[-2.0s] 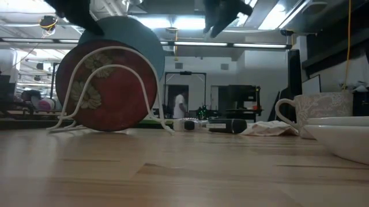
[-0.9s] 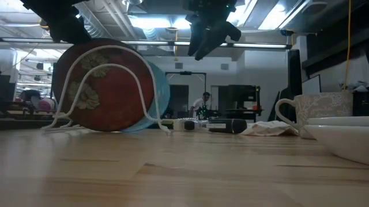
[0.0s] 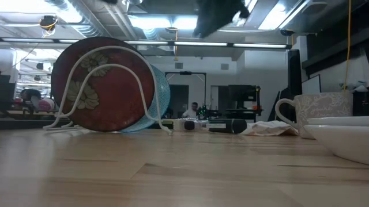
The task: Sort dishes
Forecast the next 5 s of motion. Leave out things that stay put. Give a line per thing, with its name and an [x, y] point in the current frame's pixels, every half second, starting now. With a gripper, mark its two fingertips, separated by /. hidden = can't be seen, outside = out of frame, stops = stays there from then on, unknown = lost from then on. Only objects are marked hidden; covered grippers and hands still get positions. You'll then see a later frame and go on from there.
white plate: [352, 128] [352, 128] [352, 128] [352, 128] [349, 128] [338, 127] [325, 126] [316, 110] [308, 88] [301, 79] [294, 73]
white plate: [352, 143] [352, 143] [352, 143] [352, 143] [349, 143] [338, 143] [325, 143] [316, 144] [315, 144] [310, 145] [306, 145]
robot's left gripper: [114, 5]/[115, 4] outside [209, 19]/[212, 8] [229, 41]/[234, 29] [229, 42]/[233, 31] [229, 42]/[233, 31] [229, 42]/[233, 31] [227, 45]/[231, 35] [219, 45]/[218, 39] [215, 34]/[204, 27] [204, 49]/[186, 51]
robot's right gripper: [199, 35]/[193, 32] outside outside outside outside outside outside outside outside outside outside

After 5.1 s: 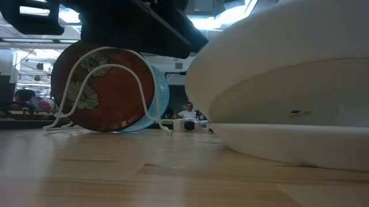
white plate: [293, 72] [292, 71] [292, 71] [292, 71] [291, 72] [290, 73] [289, 76] [288, 78] hidden hidden hidden
robot's left gripper: [204, 49]/[186, 51] [198, 33]/[188, 6] [154, 66]/[176, 29] [177, 80]/[199, 57] [204, 108]/[225, 84] [209, 108]/[215, 101] [217, 98]/[218, 97] [215, 100]/[215, 100] [233, 26]/[233, 26] outside outside

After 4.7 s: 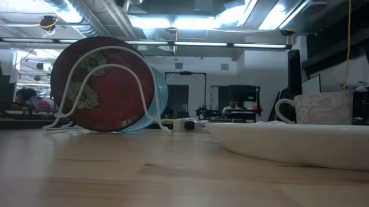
red flower plate: [103, 85] [103, 85] [103, 85] [104, 85] [105, 85] [129, 86] [142, 86] stops
white wire dish rack: [107, 90] [107, 90] [107, 90] [110, 91] [112, 91] [126, 92] [134, 92] stops
white plate: hidden hidden [149, 36] [139, 55] [135, 76] hidden hidden hidden hidden hidden hidden
robot's left gripper: outside outside [131, 12]/[131, 12] [127, 30]/[127, 30] [124, 55]/[124, 55] [126, 65]/[126, 65] [125, 63]/[126, 66] [124, 59]/[126, 63] [120, 37]/[124, 41] [140, 14]/[141, 5] [157, 35]/[161, 19]

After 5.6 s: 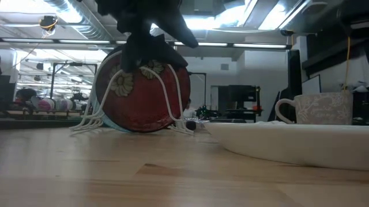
white plate: [303, 145] [303, 145] [303, 145] [303, 145] [284, 144] [279, 143] [276, 144] [283, 145] [291, 142] [297, 139] [299, 134]
robot's left gripper: [183, 63]/[191, 46] [183, 63]/[191, 46] [183, 63]/[191, 45] [184, 63]/[191, 45] [182, 63]/[192, 44] [149, 95]/[161, 85] [169, 133]/[184, 121] [190, 152]/[205, 140] [199, 145]/[200, 144] [212, 136]/[212, 136] [213, 133]/[213, 133]

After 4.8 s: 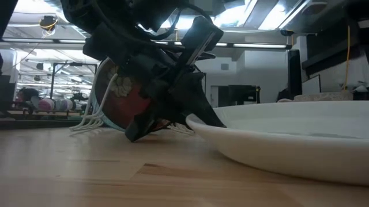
white plate: [298, 140] [302, 124] [306, 83] [257, 5] [214, 16] [171, 28] [148, 49] [137, 70] [135, 81] hidden hidden
robot's left gripper: [214, 133]/[214, 133] [226, 119]/[226, 119] [242, 69]/[242, 68] outside outside [145, 1]/[145, 1] [136, 23]/[136, 23] [125, 44]/[125, 44] [129, 63]/[129, 63] [128, 64]/[129, 66] [128, 59]/[129, 63]

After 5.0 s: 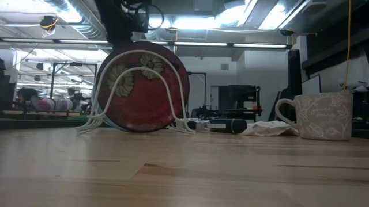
robot's left gripper: [128, 60]/[129, 64] [131, 46]/[133, 50] [133, 10]/[134, 12] [98, 2]/outside [113, 32]/[111, 27] [100, 33]/[99, 29] [95, 53]/[93, 50] [96, 68]/[96, 65] stops
robot's right gripper: outside outside outside outside [306, 1]/[306, 1] [309, 39]/[308, 38] [312, 46]/[310, 46] [312, 70]/[310, 69] [360, 29]/[351, 29] outside [312, 26]/[305, 27]

